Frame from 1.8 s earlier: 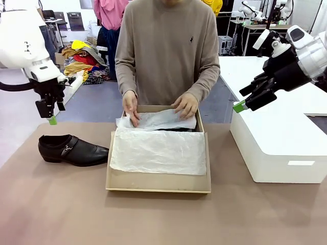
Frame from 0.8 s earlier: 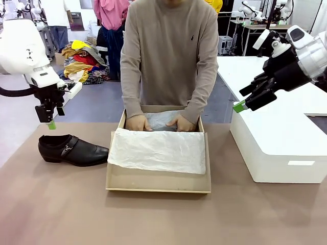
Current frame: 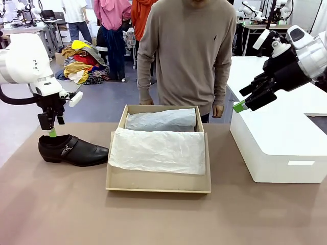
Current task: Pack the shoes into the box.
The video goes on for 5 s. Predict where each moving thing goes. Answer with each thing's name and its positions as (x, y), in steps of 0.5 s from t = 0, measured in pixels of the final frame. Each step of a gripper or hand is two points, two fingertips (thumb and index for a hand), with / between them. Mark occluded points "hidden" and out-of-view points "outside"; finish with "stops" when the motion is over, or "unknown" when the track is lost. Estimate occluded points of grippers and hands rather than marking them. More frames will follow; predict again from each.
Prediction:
black leather shoe: (72, 152) (72, 152) (72, 152) (72, 152) (72, 152) (72, 152) (72, 150) (67, 135) (62, 117) (72, 111) (81, 105)
robot's left gripper: (53, 136)/(62, 124) (54, 139)/(63, 128) (55, 142)/(63, 132) (55, 145)/(63, 135) (55, 149)/(63, 140) (58, 148)/(61, 145) (58, 145)/(59, 144) (52, 134)/(53, 134) (42, 113)/(42, 113) (51, 102)/(51, 102) (66, 102)/(66, 102)

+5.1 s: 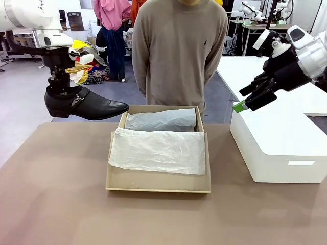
black leather shoe: (83, 104) (85, 101) (90, 99) (94, 98) (94, 98) (102, 96) (113, 95) (122, 96) (123, 96) (134, 97) (148, 100)
robot's left gripper: (66, 102)/(66, 102) (65, 102)/(66, 102) (72, 98)/(71, 98) (79, 101)/(78, 100) (80, 101)/(79, 101) (89, 97)/(88, 97) (112, 97)/(110, 98) (116, 99)/(115, 100) (118, 100)/(117, 101) (138, 102)/(137, 102) (164, 109)/(164, 109)

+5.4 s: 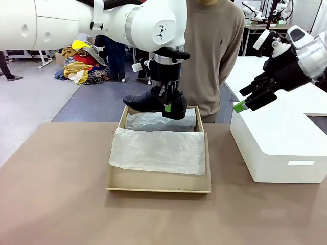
black leather shoe: (158, 103) (159, 105) (160, 106) (161, 109) (163, 114) (163, 119) (164, 122) (165, 125) (166, 127) (165, 134) (165, 134)
robot's left gripper: (170, 109)/(169, 110) (170, 109)/(169, 110) (173, 112)/(173, 113) (179, 114)/(179, 115) (181, 119)/(181, 120) (182, 123)/(182, 123) (183, 126)/(183, 127) (184, 129)/(184, 130) (185, 129)/(185, 131) (186, 115)/(186, 123) (183, 99)/(183, 112)

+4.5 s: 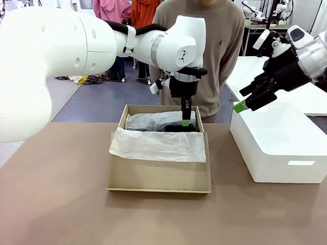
black leather shoe: (165, 134) (165, 134) (165, 134) (165, 134) (165, 134) (165, 134) (165, 134) (166, 132) (166, 129) stops
hand on the left: outside outside outside outside outside (163, 104)/(161, 109) (175, 91)/(174, 94) (173, 100)/(171, 106) (172, 110)/(168, 117) (171, 118)/(165, 127) (168, 124)/(164, 131)
hand on the right: outside outside outside outside outside (216, 117)/(220, 120) (202, 93)/(203, 97) (196, 102)/(199, 106) (191, 111)/(195, 115) (185, 119)/(190, 123) (179, 121)/(185, 124)
robot's left gripper: (186, 115)/(186, 123) (183, 99)/(183, 112) (184, 102)/(184, 116) (184, 102)/(184, 116) (186, 101)/(178, 113) (164, 95)/(143, 100) (152, 95)/(126, 97) (154, 95)/(127, 97) (150, 95)/(124, 96) (109, 92)/(88, 86) (68, 93)/(63, 84)

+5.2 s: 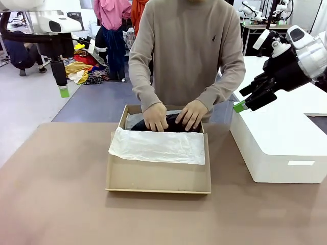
white tissue paper sheet: (157, 146) (158, 145) (161, 142) (160, 123) stops
hand on the left: (167, 126)/(163, 132) (160, 123)/(161, 129) (157, 135)/(157, 145) (162, 107)/(159, 119) (158, 105)/(150, 119) (154, 110)/(143, 117) (154, 108)/(148, 115) (154, 107)/(151, 113) outside outside outside
hand on the right: (176, 122)/(183, 124) (182, 125)/(182, 130) (182, 123)/(187, 128) (178, 114)/(181, 124) (182, 107)/(181, 112) (187, 110)/(189, 116) (203, 114)/(205, 118) (215, 118)/(217, 120) outside outside outside
robot's left gripper: (66, 96)/(65, 87) (66, 97)/(66, 88) (63, 98)/(66, 89) (52, 100)/(63, 91) (62, 100)/(67, 96) (69, 94)/(69, 94) (71, 97)/(71, 97) (75, 110)/(75, 110) (75, 115)/(75, 115) (76, 115)/(76, 115) (81, 125)/(81, 125)

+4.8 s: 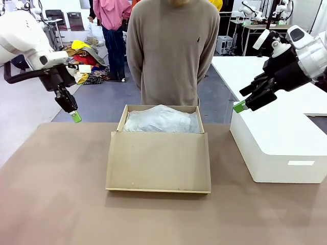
robot's left gripper: (79, 121)/(79, 121) (85, 129)/(85, 129) (94, 138)/(94, 138) (94, 140)/(94, 140) (95, 143)/(95, 143) (101, 148)/(101, 148) (107, 150)/(107, 150) (112, 150)/(112, 150) (116, 153)/(116, 153) (118, 154)/(118, 154) (118, 155)/(118, 155)

